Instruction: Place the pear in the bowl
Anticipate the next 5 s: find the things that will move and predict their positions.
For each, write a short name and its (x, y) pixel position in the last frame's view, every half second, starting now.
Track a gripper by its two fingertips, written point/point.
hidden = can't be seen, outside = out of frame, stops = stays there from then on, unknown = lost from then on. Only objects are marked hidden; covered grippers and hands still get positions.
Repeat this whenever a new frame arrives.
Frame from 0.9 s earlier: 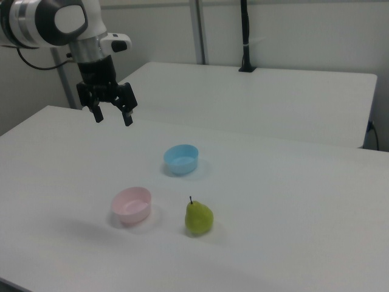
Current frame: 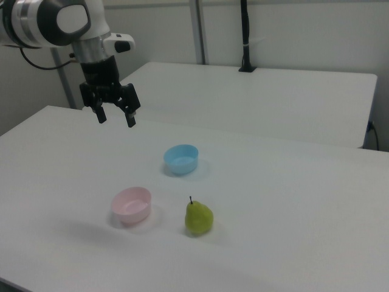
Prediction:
green pear: (199, 218) (199, 218) (199, 218) (199, 218) (198, 216) (194, 210) (188, 204) (164, 200) (140, 196) (130, 198) (131, 204)
gripper: (132, 126)/(105, 122) (154, 134)/(127, 130) (185, 156)/(156, 151) (209, 192)/(180, 186) (216, 221)/(189, 217) (216, 223)/(193, 219) (200, 207)/(176, 204) (152, 191)/(132, 189) (140, 195)/(121, 192) (140, 199)/(119, 196) (140, 178)/(118, 175)

